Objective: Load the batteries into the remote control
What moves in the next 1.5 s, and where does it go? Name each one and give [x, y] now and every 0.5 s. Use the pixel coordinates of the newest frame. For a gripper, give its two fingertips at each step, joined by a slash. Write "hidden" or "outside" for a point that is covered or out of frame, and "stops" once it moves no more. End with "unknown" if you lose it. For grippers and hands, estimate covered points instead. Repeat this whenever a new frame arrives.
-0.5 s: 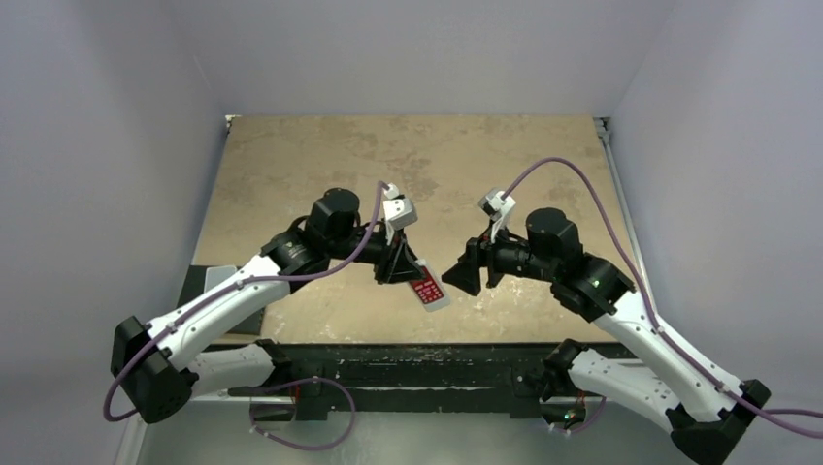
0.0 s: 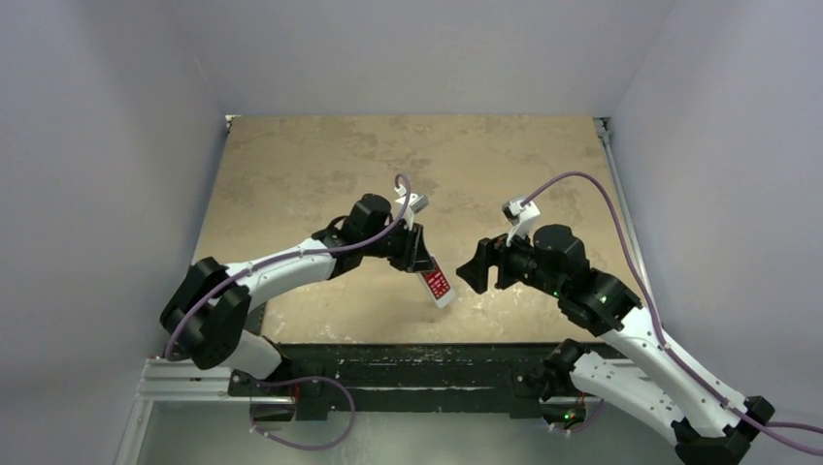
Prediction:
robot's left gripper: [432, 265]/[436, 267] [430, 258]/[436, 260] [395, 253]/[426, 260] [371, 222]/[407, 230]
robot's right gripper: [458, 269]/[484, 256] [460, 270]/[490, 260] [466, 262]/[499, 258] [471, 248]/[506, 250]

